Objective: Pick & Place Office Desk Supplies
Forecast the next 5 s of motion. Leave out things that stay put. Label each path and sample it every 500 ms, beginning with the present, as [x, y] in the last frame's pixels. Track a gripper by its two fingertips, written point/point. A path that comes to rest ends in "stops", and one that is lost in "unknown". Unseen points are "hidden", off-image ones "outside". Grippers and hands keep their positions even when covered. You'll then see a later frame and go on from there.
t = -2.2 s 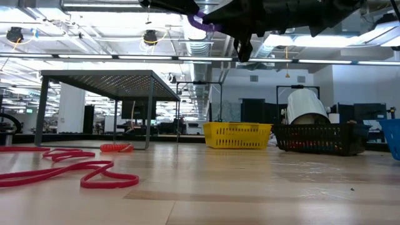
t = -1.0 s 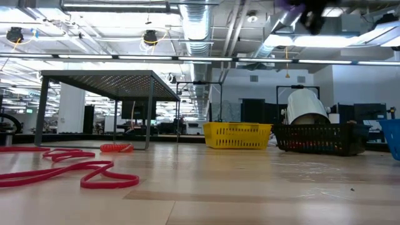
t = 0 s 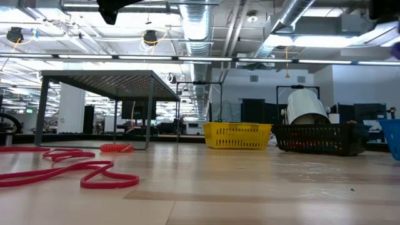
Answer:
red rubber band: [69, 174] [69, 174] [69, 174] [69, 174] [69, 174] [69, 174] [69, 174] [68, 174] [74, 174] [102, 136] [151, 69]
robot's left gripper: outside outside outside [148, 2]/outside outside [138, 3]/outside [125, 108]/[100, 101] [103, 159]/[72, 163] [104, 163]/[96, 165] [106, 137]/[106, 137] [146, 40]/[146, 40]
robot's right gripper: outside outside outside outside outside [333, 34]/[329, 52] [323, 39]/[319, 52] [320, 63]/[317, 74] [320, 61]/[315, 72] [317, 58]/[313, 70] [286, 41]/[282, 56]

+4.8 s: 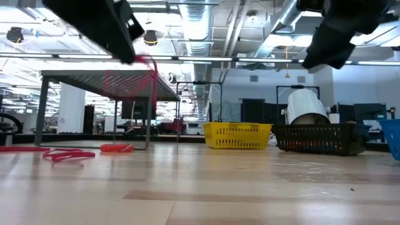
red rubber band: [132, 78] [179, 55] [200, 47] [205, 48] [210, 48] [212, 54] [217, 45] [242, 38] [291, 46] [320, 79] [314, 118]
robot's left gripper: [134, 61]/[134, 61] [167, 38]/[167, 38] [193, 34]/[193, 34] [197, 35]/[197, 35] [198, 36]/[198, 36] [199, 35]/[199, 35] [198, 36]/[200, 34] [185, 6]/outside [153, 12]/outside [149, 29]/[149, 21] [146, 38]/[146, 32]
robot's right gripper: [306, 54]/[303, 67] [244, 6]/[242, 31] [228, 18]/[230, 37] [210, 31]/[212, 50] [200, 34]/[203, 53] [195, 44]/[195, 45] [196, 45]/[196, 45] [217, 27]/[217, 27] [280, 35]/[280, 35] [305, 88]/[305, 88] [306, 127]/[306, 127]

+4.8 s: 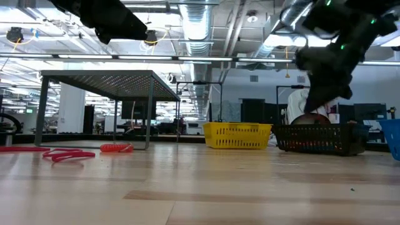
red rubber band: [316, 112] [311, 127] [310, 130] [309, 133] [309, 137] [309, 141] stops
orange coil wristband: [117, 148] [117, 148] [117, 148] [117, 148] [117, 148] [117, 148] [117, 148] [117, 148] [115, 148] [110, 148] [126, 113]
robot's left gripper: [147, 37]/[146, 30] [146, 39]/[146, 32] [146, 39]/[146, 33] [146, 39]/[146, 33] [144, 37]/[141, 29] [137, 92]/[131, 94] [124, 124]/[116, 131] [119, 136]/[112, 141] [119, 150]/[112, 155] [110, 155]/[109, 156] [103, 129]/[103, 129]
robot's right gripper: [305, 113]/[305, 113] [304, 135]/[304, 135] [300, 133]/[300, 133] [299, 133]/[304, 135] [283, 108]/[288, 114] [278, 99]/[282, 105] [280, 95]/[282, 102] [278, 93]/[280, 100] [277, 90]/[279, 98] [278, 89]/[280, 97] [277, 86]/[278, 95]

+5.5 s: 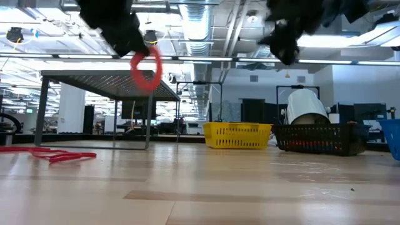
orange coil wristband: [146, 69] hidden hidden hidden hidden hidden [363, 41] hidden hidden hidden hidden
robot's left gripper: [147, 55]/[147, 55] outside outside outside outside outside outside outside outside outside outside
robot's right gripper: [263, 24]/[258, 44] outside outside outside outside outside [359, 40]/[359, 41] outside outside outside outside

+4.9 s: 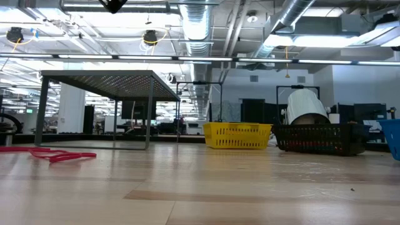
red rubber band: [64, 156] [64, 156] [64, 156] [64, 156] [65, 155] [66, 155] [66, 154] [94, 104] [144, 54] [184, 43] [184, 40]
robot's left gripper: outside [104, 38]/[86, 25] [83, 116]/[65, 113] [68, 160]/[48, 163] [77, 154]/[59, 157] [92, 154]/[80, 156] [78, 156]/[78, 156] [101, 72]/[101, 72] [166, 7]/[166, 7] [190, 9]/[190, 9] [192, 8]/[192, 8]
robot's right gripper: outside outside outside/[396, 79] [376, 53]/[365, 74] [367, 68]/[355, 86] [366, 65]/[353, 84] [363, 57]/[348, 78] [315, 47]/[309, 69] outside/[241, 25] outside/[211, 25] [205, 5]/[208, 30]

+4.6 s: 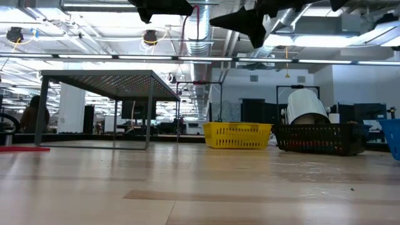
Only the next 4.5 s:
red rubber band: [191, 43] [182, 40] [198, 42] [202, 39] [198, 40] [216, 49] [268, 68] [319, 87] [317, 104] [315, 120]
robot's left gripper: [191, 11]/[191, 11] [193, 9]/[193, 9] [195, 8]/[195, 8] [197, 1]/[197, 1] [198, 0]/outside outside outside [116, 35]/[104, 20] [76, 52]/[59, 32] [31, 62]/[5, 37]
robot's right gripper: outside/[210, 24] [205, 3]/[208, 29] [204, 1]/[208, 27] [178, 15]/[183, 35] [181, 21]/[181, 21] [187, 25]/[187, 26] [245, 35]/[245, 35] [297, 80]/[297, 80] [310, 107]/[310, 107] [313, 126]/[313, 126]

